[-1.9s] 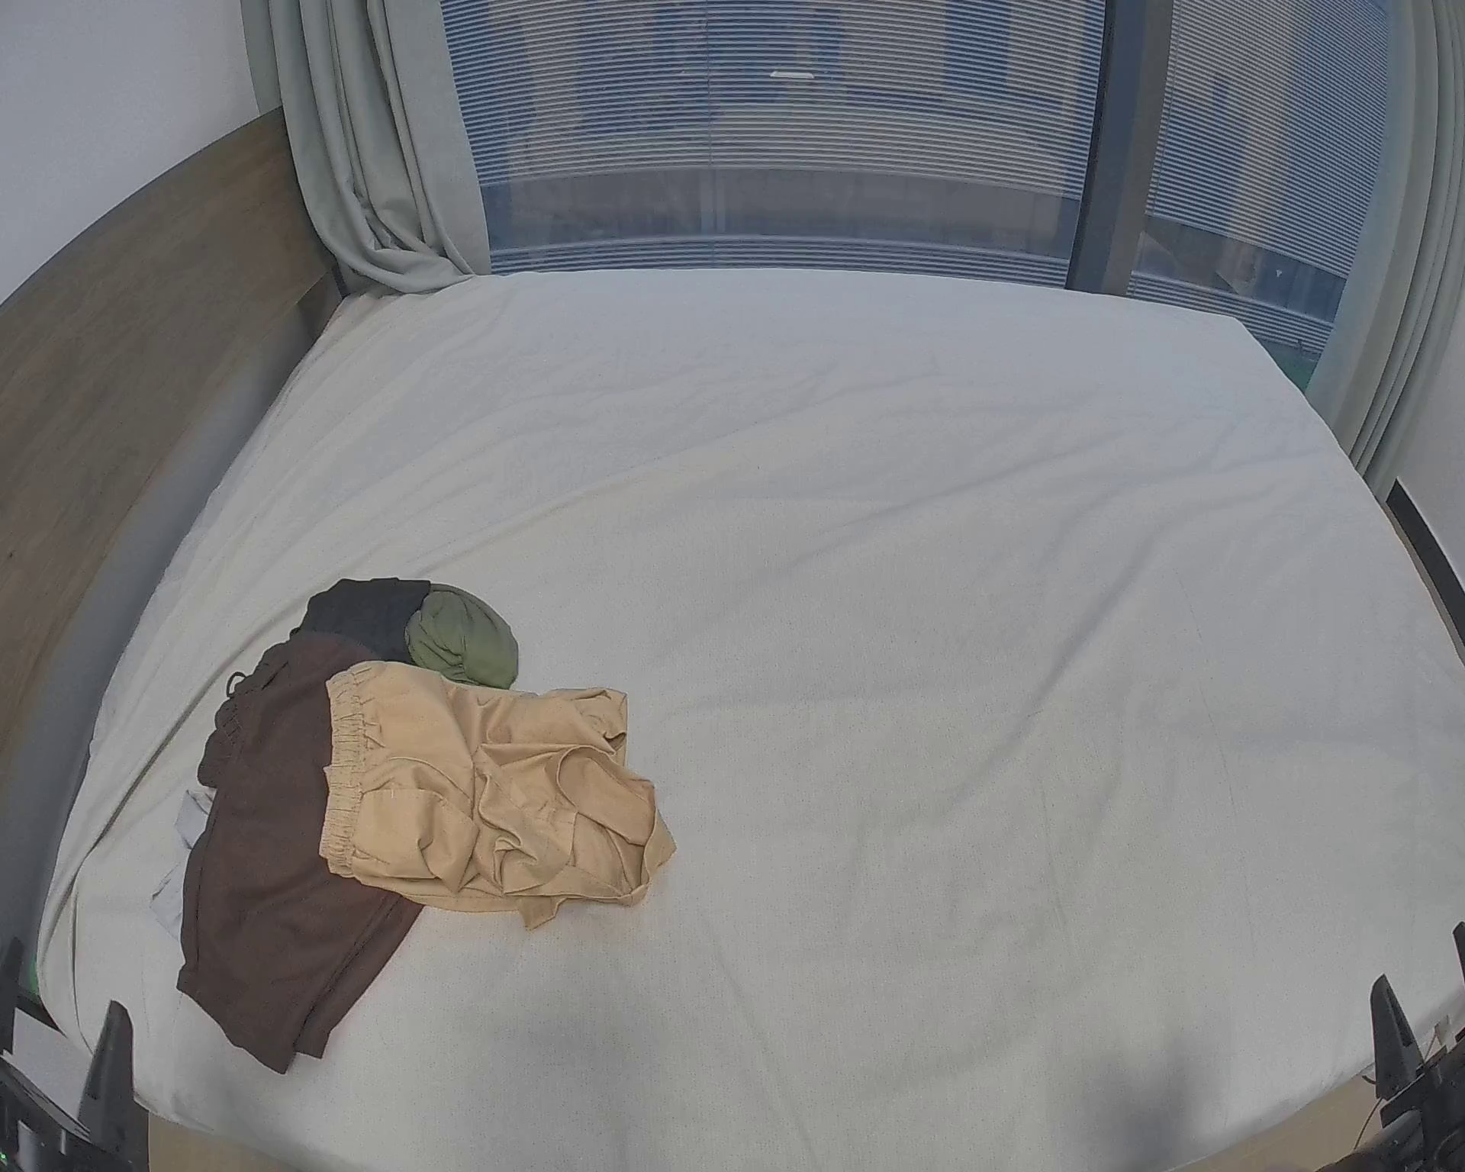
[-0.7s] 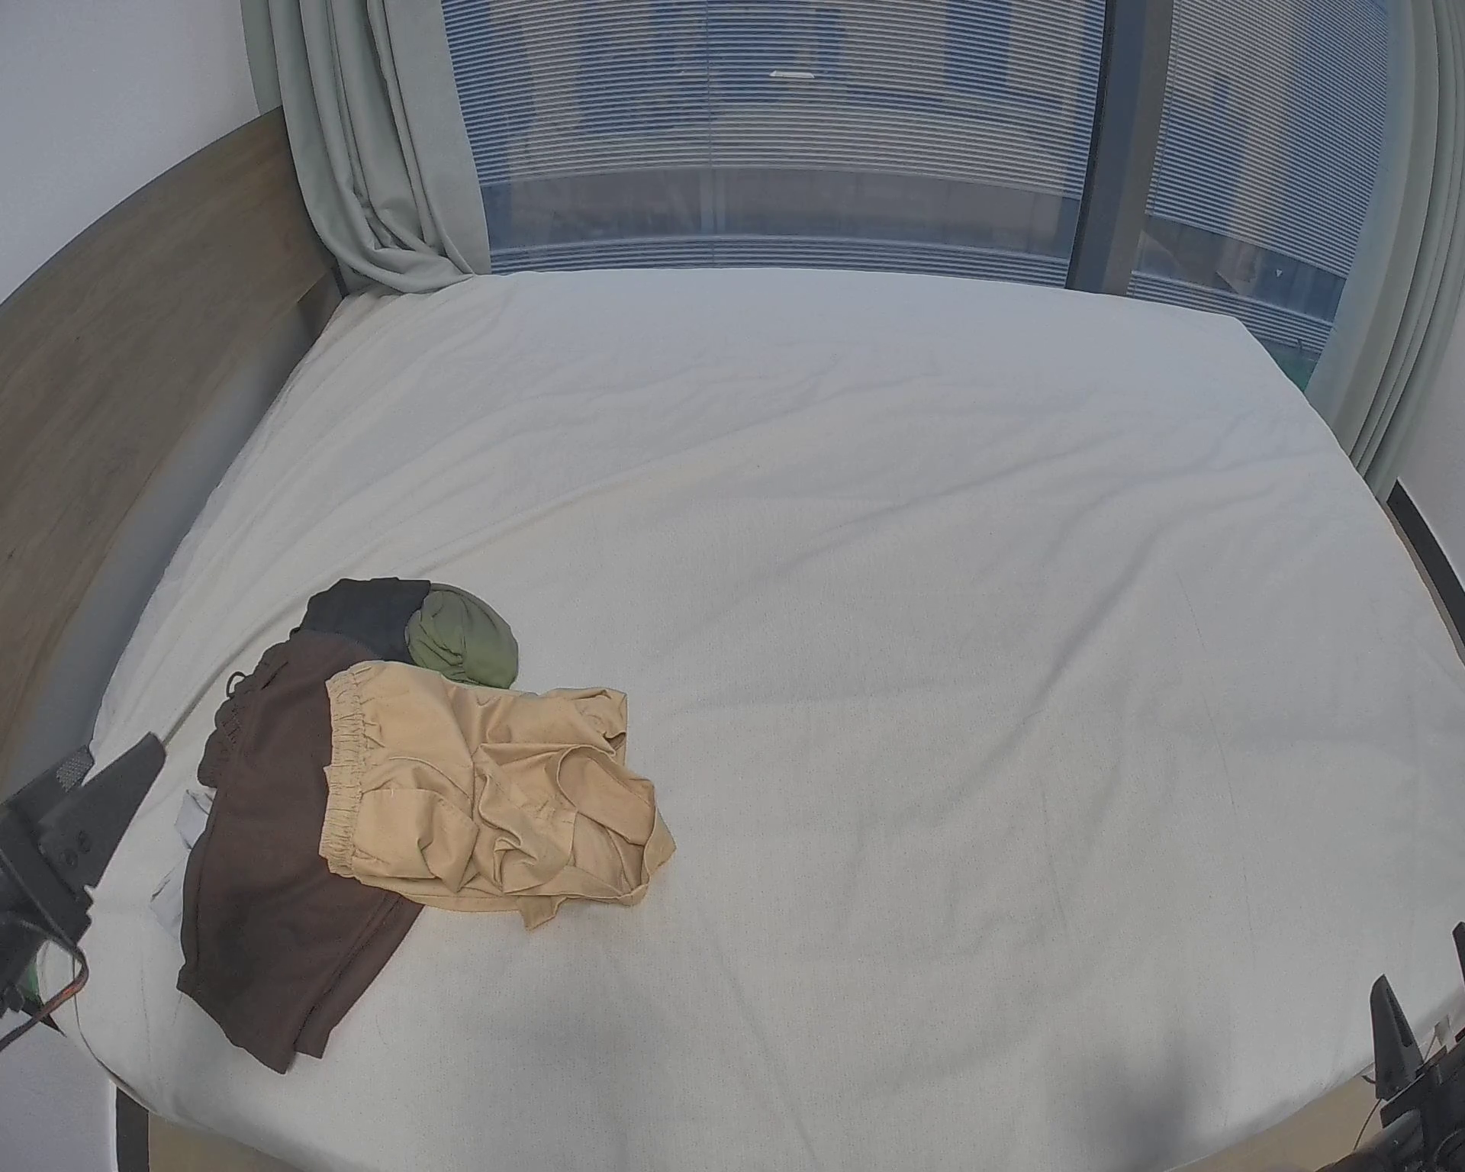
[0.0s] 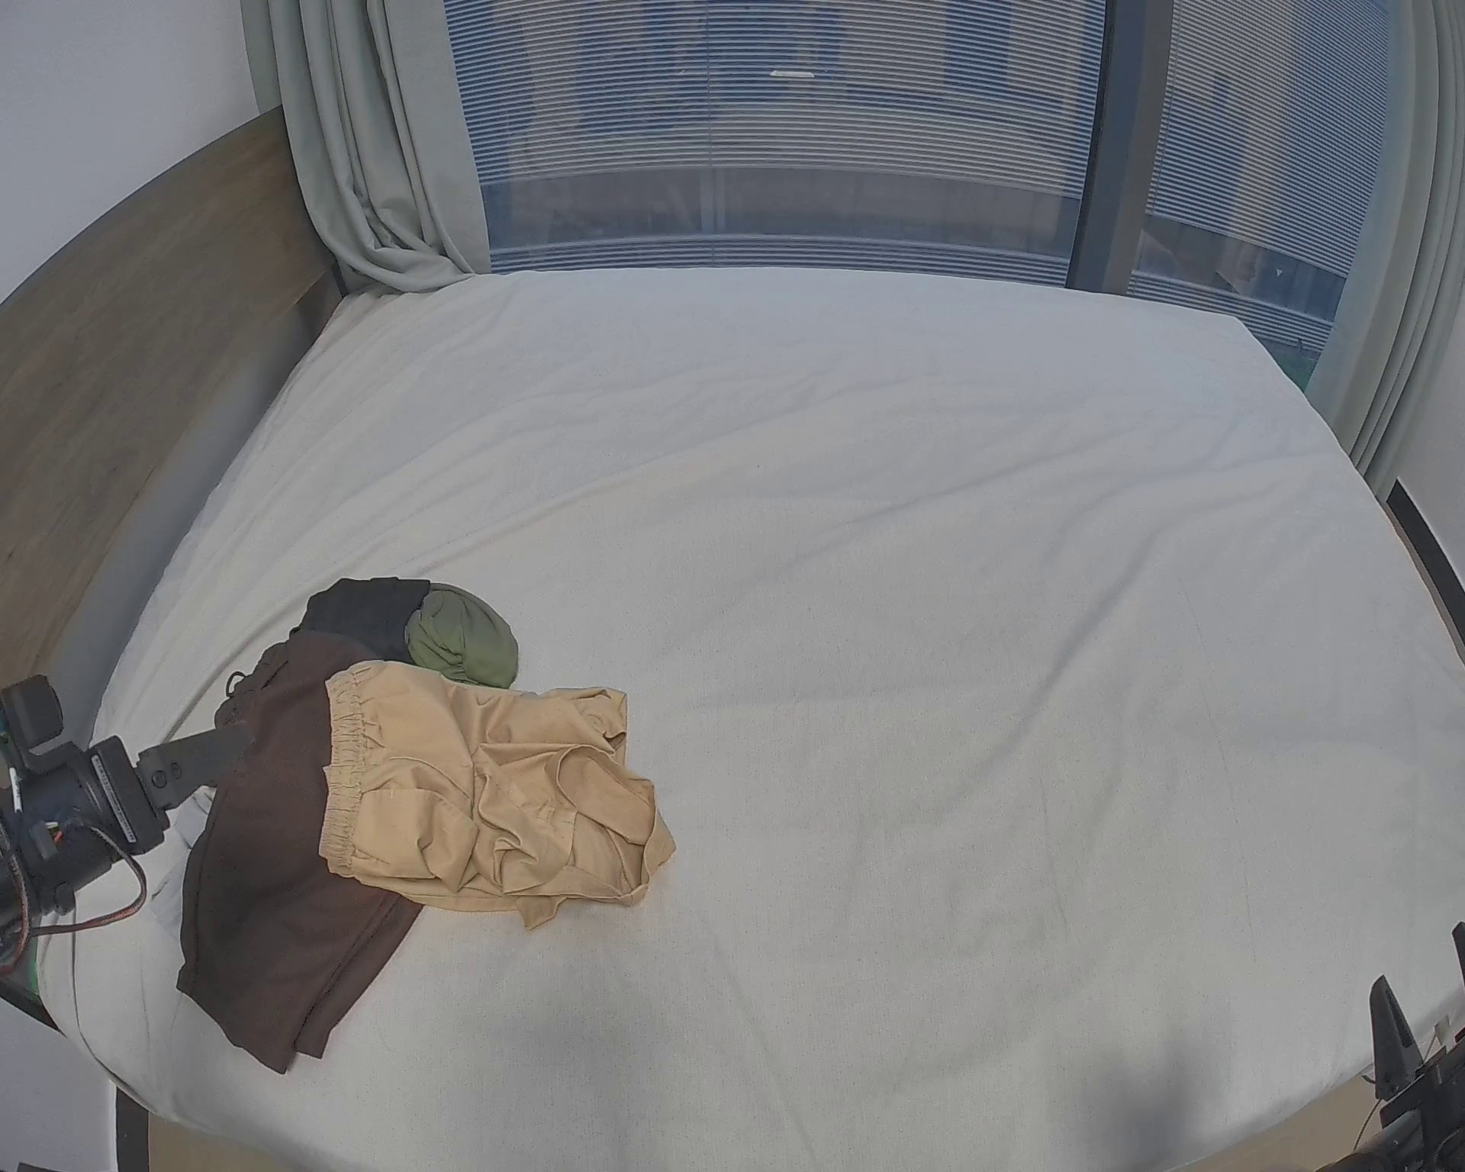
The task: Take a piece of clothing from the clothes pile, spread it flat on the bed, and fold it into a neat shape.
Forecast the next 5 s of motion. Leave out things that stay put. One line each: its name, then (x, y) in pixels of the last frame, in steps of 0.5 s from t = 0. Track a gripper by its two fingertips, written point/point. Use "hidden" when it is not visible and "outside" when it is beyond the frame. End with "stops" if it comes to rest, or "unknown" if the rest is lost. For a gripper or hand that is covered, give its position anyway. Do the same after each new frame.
robot's left gripper: (176, 760)/(243, 730) (229, 782)/(288, 747) (257, 776)/(316, 741) (289, 788)/(347, 753) (316, 769)/(374, 735) (347, 767)/(404, 739) (373, 788)/(429, 765) (380, 787)/(431, 769) (408, 781)/(411, 780) (425, 719)/(428, 717) (427, 705)/(430, 702)

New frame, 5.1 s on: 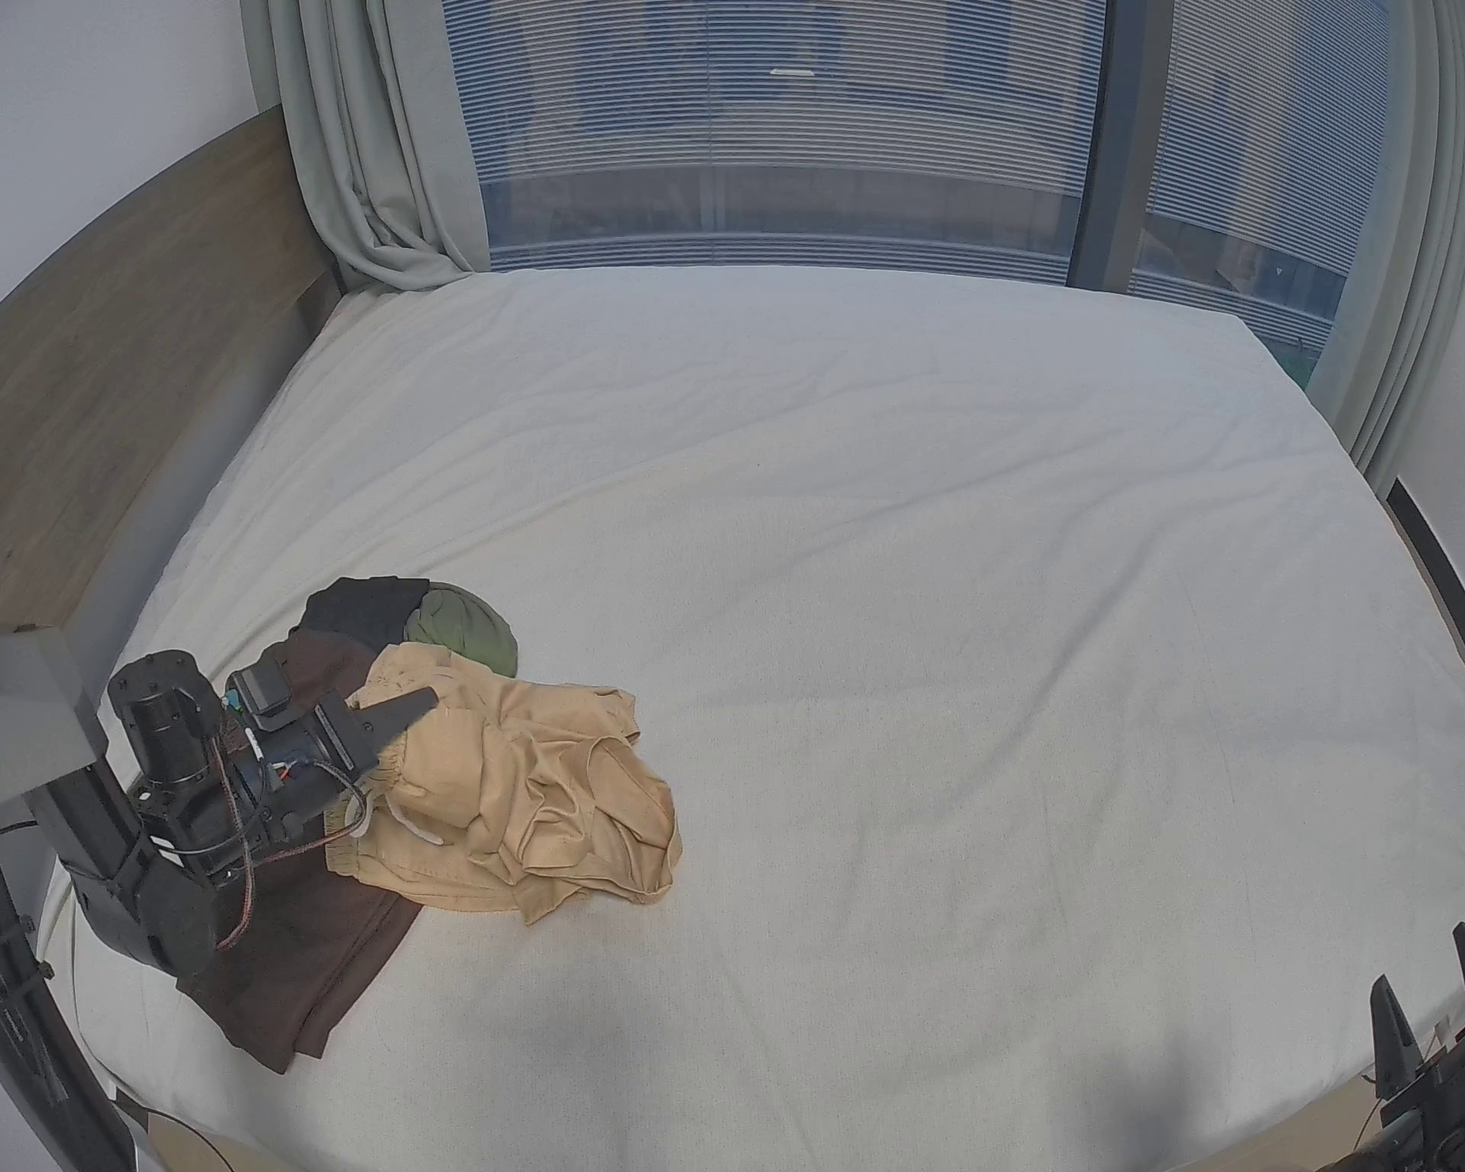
tan drawstring shorts: (499, 787) (510, 781) (540, 764) (581, 745) (622, 725) (673, 710) (765, 711) (859, 712) (998, 691) (934, 744) (826, 760)
robot's left gripper: (428, 694)/(430, 691) (461, 634)/(463, 630) (471, 595)/(473, 588) (493, 505)/(494, 497) (543, 460)/(544, 451) (642, 397)/(643, 387) (770, 366)/(773, 356) (902, 387)/(906, 377) (1054, 332)/(1060, 321) (958, 451)/(963, 440) (799, 447)/(802, 436)

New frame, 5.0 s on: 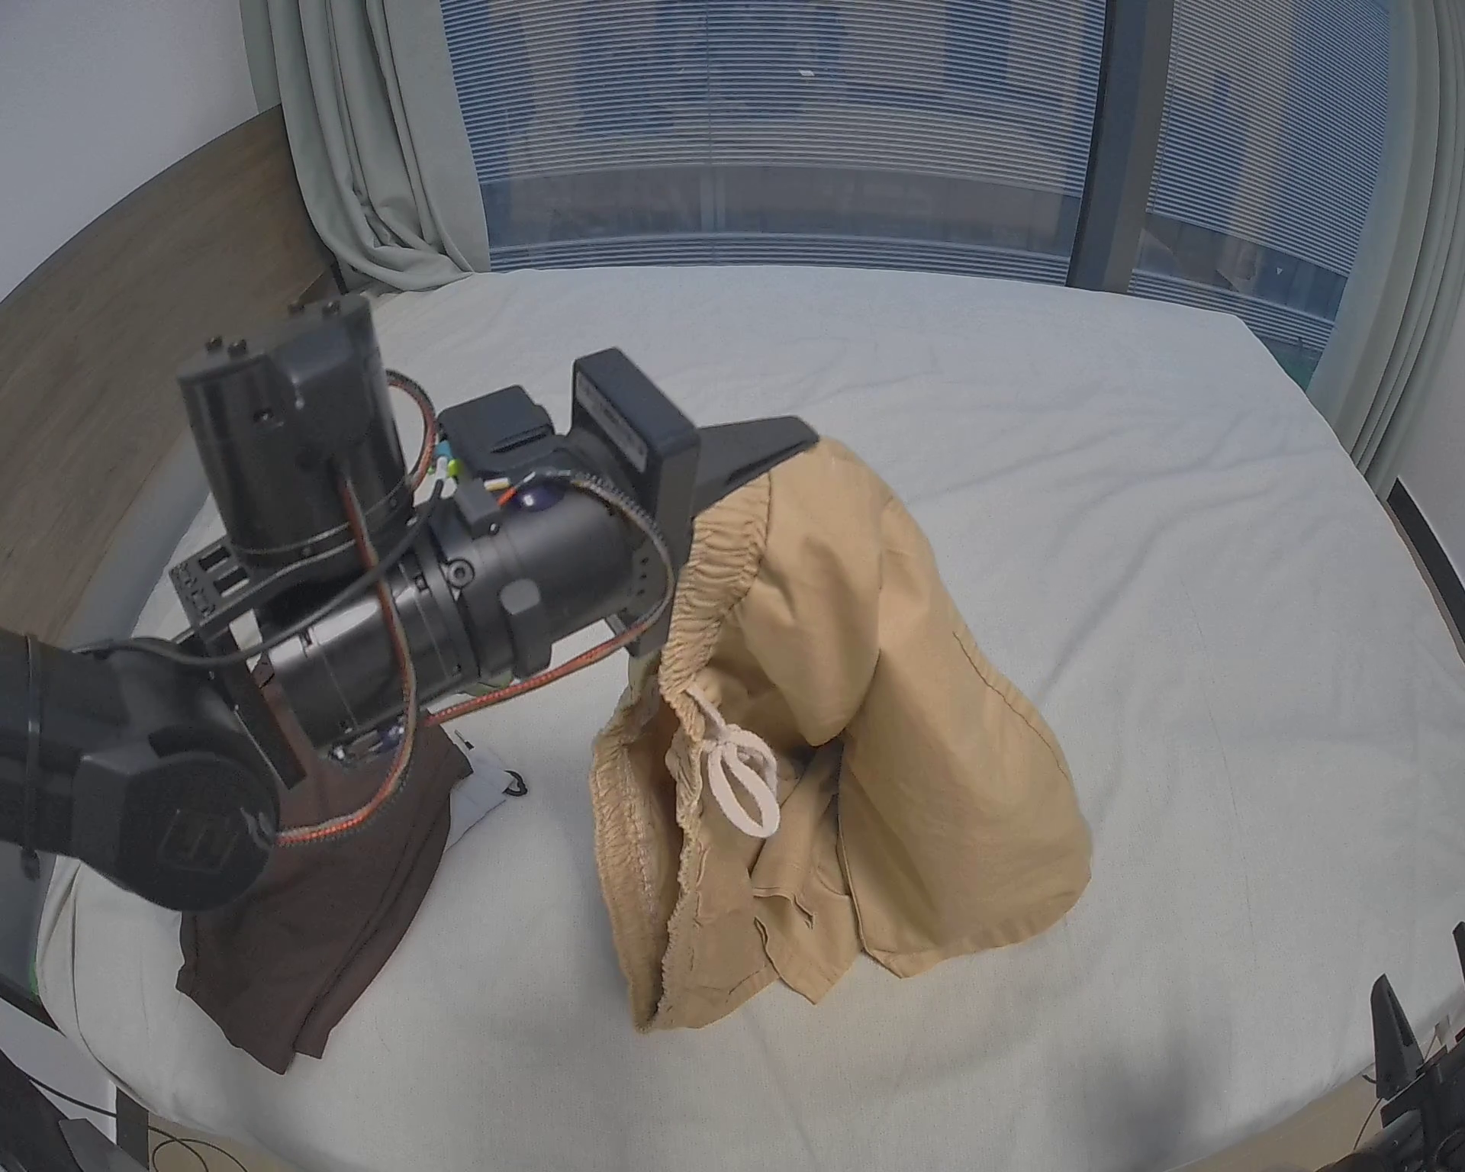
tan drawstring shorts: (826, 760) (791, 789) (755, 818) (719, 847) stops
robot's left gripper: (799, 447)/(802, 436) (669, 583)/(673, 576) (591, 668)/(594, 664) (539, 696)/(542, 693) stops
robot's right gripper: (1387, 972)/(1461, 923) (1386, 972)/(1461, 923) (1386, 972)/(1461, 923) (1386, 972)/(1461, 922) (1408, 952)/outside outside (1307, 603)/(1336, 616) (1137, 636)/(1193, 649) (1082, 710)/(1142, 733) (1050, 733)/(1109, 762) (1023, 764)/(1080, 795)

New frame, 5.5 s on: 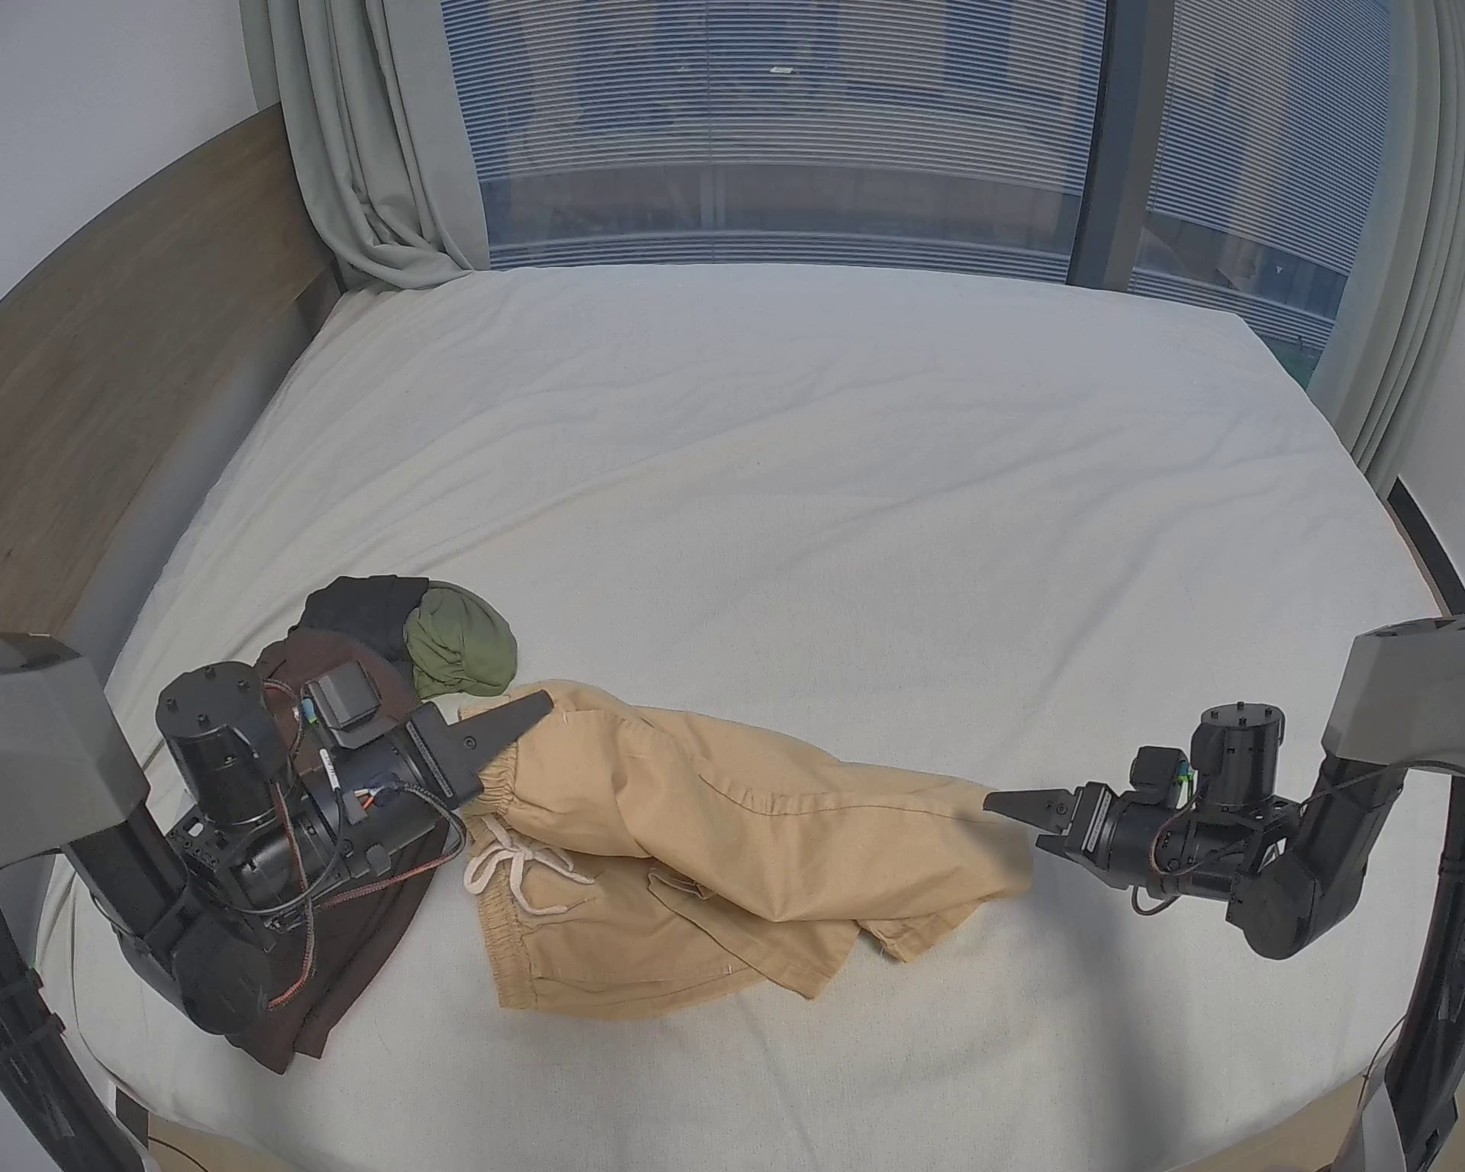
tan drawstring shorts: (719, 852) (712, 853) (710, 859) (710, 864) (710, 865) (710, 865) (708, 862) (716, 843) (726, 825) (737, 805) (748, 783)
robot's left gripper: (541, 701)/(545, 698) (542, 702)/(545, 699) (537, 716)/(540, 713) (540, 727)/(544, 725) (543, 729)/(546, 727) (544, 730)/(548, 728) (546, 720)/(549, 718) (545, 687)/(549, 686) (532, 661)/(536, 660) (525, 650)/(529, 649) (504, 644)/(508, 643)
robot's right gripper: (990, 797)/(1041, 834) (988, 817)/(1001, 828) (993, 848)/(995, 849) (967, 890)/(978, 898) (935, 850)/(969, 872) (901, 875)/(938, 892) (932, 884)/(934, 884) (981, 820)/(982, 820) (1012, 758)/(1013, 759) (1063, 683)/(1063, 685) (1110, 622)/(1110, 624)

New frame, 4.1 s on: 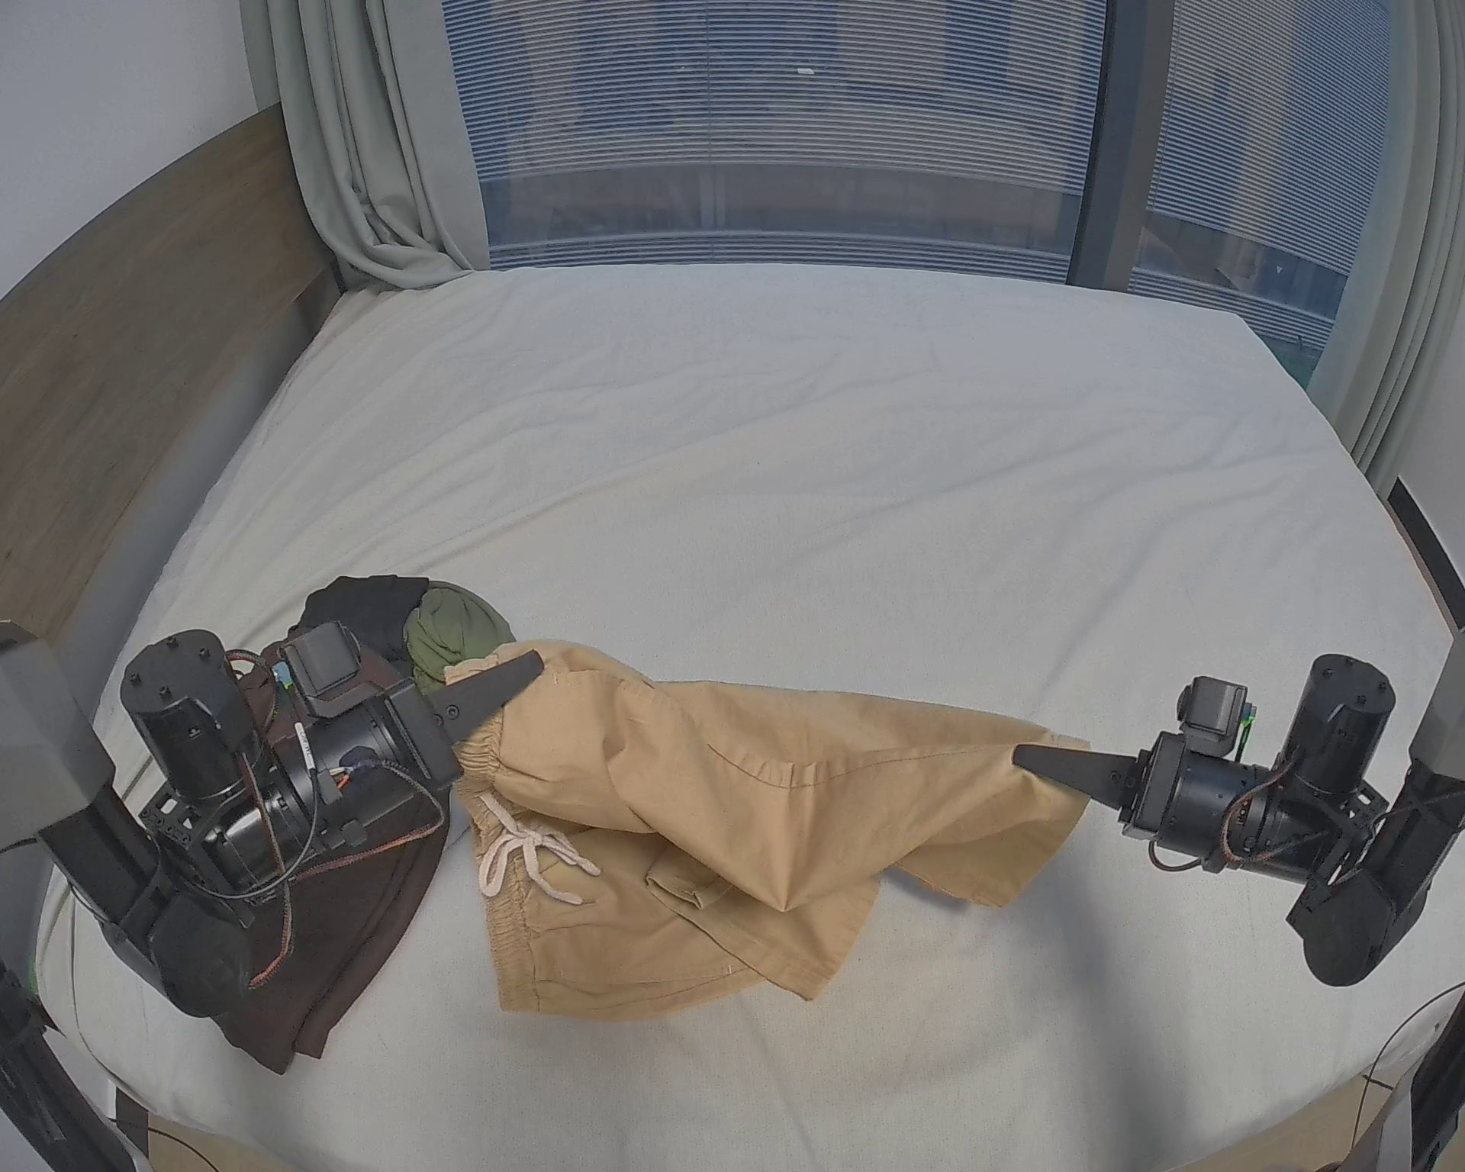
tan drawstring shorts: (728, 822) (739, 800) (748, 781) (743, 771) (739, 762) (736, 754) (732, 739) (730, 730) (728, 730) (724, 734) (703, 752)
robot's left gripper: (531, 660)/(534, 659) (517, 647)/(521, 646) (501, 639)/(505, 638) (480, 604)/(483, 603) (459, 583)/(462, 581) (452, 585)/(455, 583) (453, 565)/(457, 563) (477, 544)/(480, 542) (491, 533)/(494, 531) (500, 540)/(503, 538) (479, 561)/(527, 520)
robot's right gripper: (1023, 744)/(1024, 745) (1074, 665)/(1074, 666) (1115, 616)/(1115, 618) (1118, 621)/(1119, 623) (1116, 626)/(1116, 629) (1113, 632)/(1114, 634) (1095, 598)/(1096, 600) (1063, 598)/(1064, 599) (1034, 583)/(1035, 584) (1016, 593)/(1017, 595) (1000, 599)/(1027, 627)

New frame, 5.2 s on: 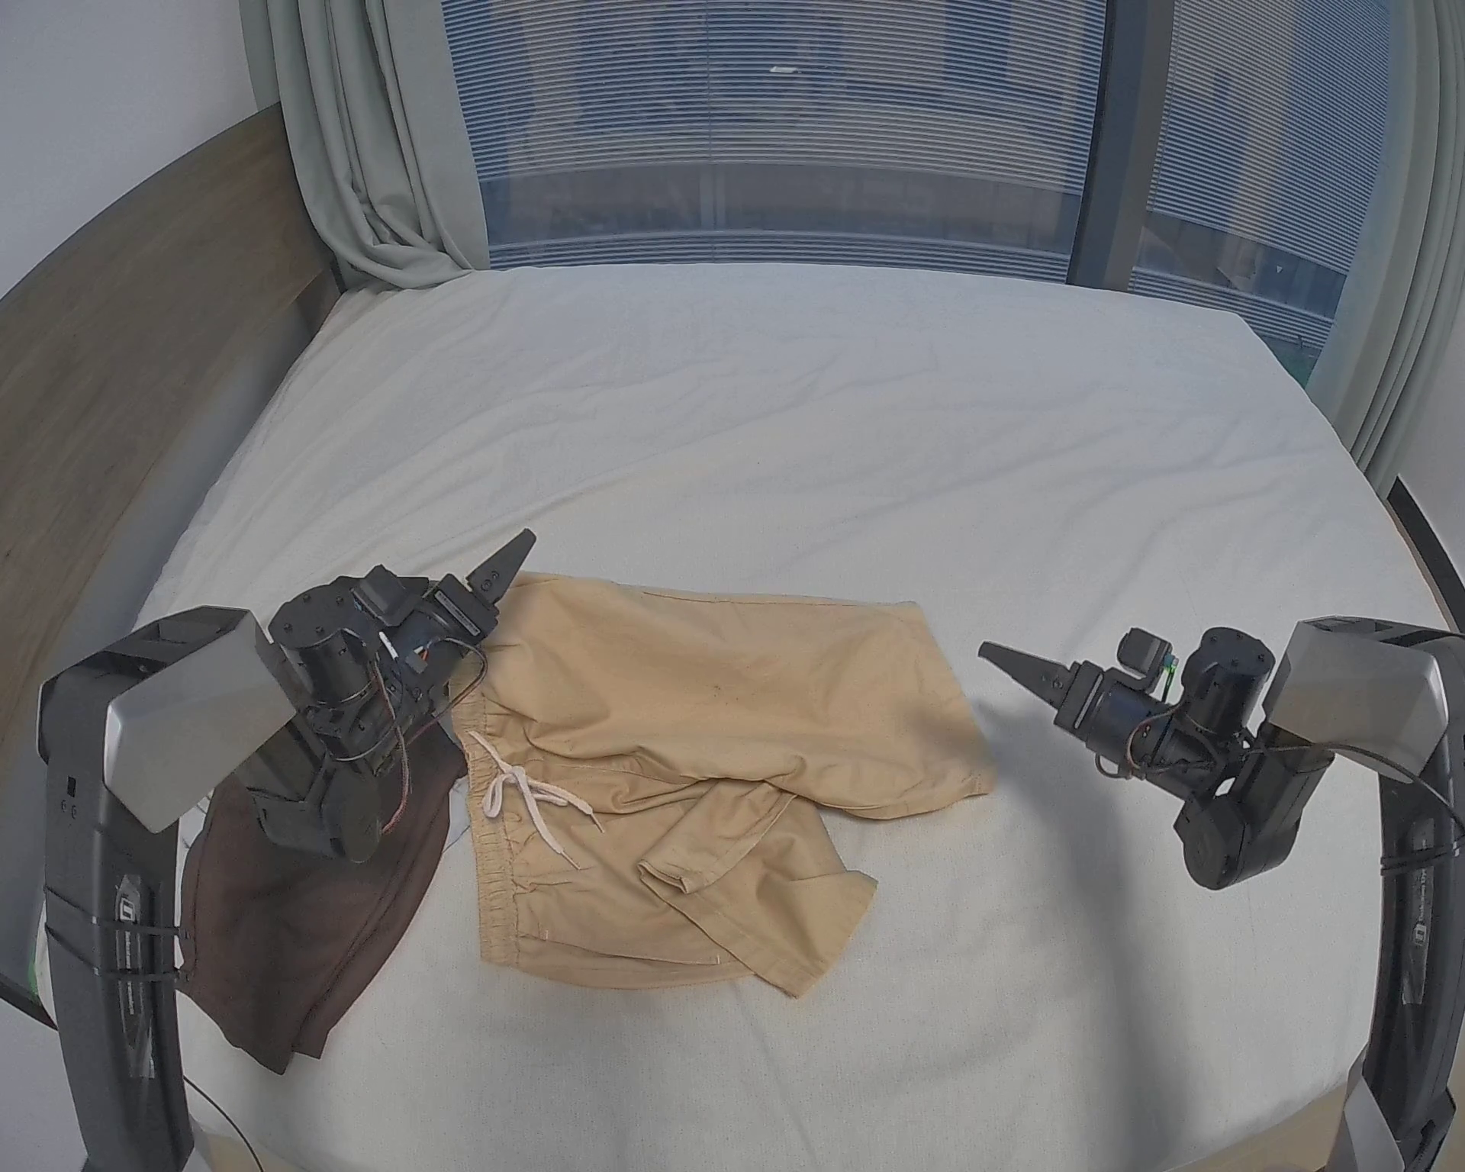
tan drawstring shorts: (696, 762) (691, 781) (691, 787) (691, 787) (691, 787) (691, 787) (691, 787) (691, 787) (693, 787) (697, 787) (709, 791)
robot's left gripper: (477, 585)/(526, 541) (430, 630)/(494, 592) (410, 675)/(477, 641) (437, 733)/(503, 710) (447, 749)/(513, 727) stops
robot's right gripper: (984, 652)/(1017, 675) (916, 747)/(959, 753) (862, 799)/(910, 793) (766, 827)/(826, 821) (692, 837)/(760, 851) (656, 854)/(725, 876) (648, 845)/(716, 870) (682, 858)/(686, 860) (817, 818)/(820, 820) (932, 803)/(935, 805) (1004, 774)/(1007, 776)

